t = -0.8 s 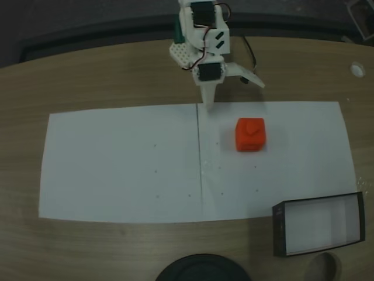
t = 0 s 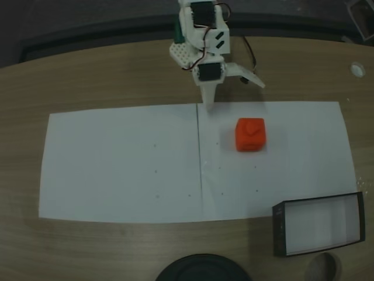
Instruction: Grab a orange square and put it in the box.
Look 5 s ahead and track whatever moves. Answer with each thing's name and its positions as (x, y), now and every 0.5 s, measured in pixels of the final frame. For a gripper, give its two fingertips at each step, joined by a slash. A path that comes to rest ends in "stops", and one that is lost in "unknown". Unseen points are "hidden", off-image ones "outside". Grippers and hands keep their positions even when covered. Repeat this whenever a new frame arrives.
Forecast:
orange cube: (251, 135) (251, 135) (251, 135) (251, 135) (251, 135) (249, 135) (259, 141) (299, 160) (332, 198) (333, 227) (332, 220)
gripper: (211, 120)/(211, 120) (212, 124)/(211, 124) (245, 103)/(231, 96) (252, 135)/(237, 106) (265, 130)/(247, 102) (257, 142)/(242, 115) (254, 152)/(248, 140) (317, 174)/(305, 163) (347, 209)/(336, 202) (344, 237)/(336, 232) (345, 226)/(336, 220)

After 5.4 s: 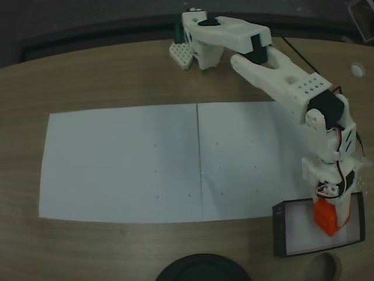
orange cube: (332, 215) (306, 231) (296, 217) stops
gripper: (343, 227)/(332, 220) (342, 224)/(325, 213) (355, 183)/(355, 183) outside outside outside (208, 37)/(208, 37) (208, 117)/(208, 117) (221, 119)/(221, 119) (220, 119)/(220, 119) (210, 120)/(210, 120)

